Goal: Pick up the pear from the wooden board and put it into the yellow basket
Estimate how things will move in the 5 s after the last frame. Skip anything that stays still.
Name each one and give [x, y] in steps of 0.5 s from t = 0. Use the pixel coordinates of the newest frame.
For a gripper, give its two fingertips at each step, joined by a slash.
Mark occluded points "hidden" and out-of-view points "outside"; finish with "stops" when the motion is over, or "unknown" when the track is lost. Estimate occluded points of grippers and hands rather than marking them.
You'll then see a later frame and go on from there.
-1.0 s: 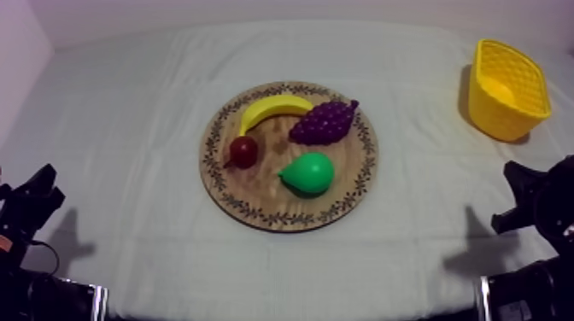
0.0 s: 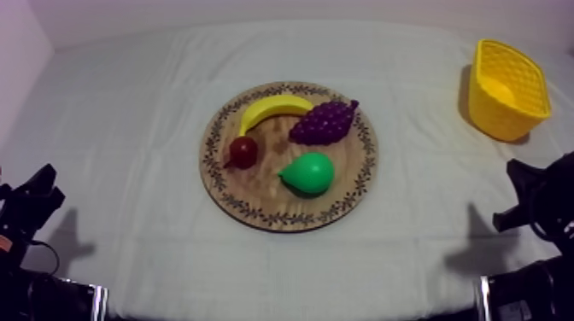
green toy pear: [309, 173] [309, 173] [309, 173] [309, 173] [309, 173] [309, 173] [309, 173] [309, 175] [325, 136] [367, 32] [479, 2]
robot's right gripper: [510, 158]/[510, 158] [536, 82]/[537, 82] [486, 11]/[487, 11] [399, 64]/[400, 62] [357, 97]/[376, 64] [337, 139]/[354, 96] [320, 175]/[332, 135] [305, 185]/[318, 149] [311, 183]/[321, 155] [355, 54]/[374, 34] [455, 3]/[483, 1]

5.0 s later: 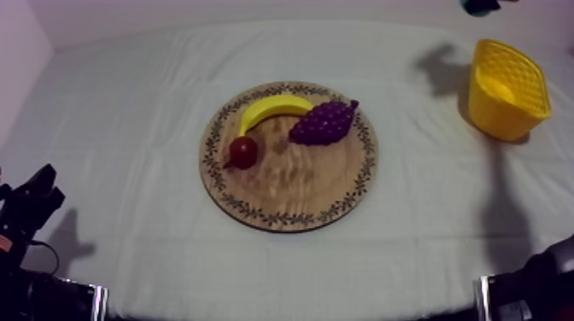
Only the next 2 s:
green toy pear: [479, 2] [495, 49] [505, 105] stops
robot's right gripper: [455, 3]/[483, 1] [476, 37]/[510, 37] [498, 25]/[532, 28] [519, 44]/[530, 44] [516, 131]/[517, 130]

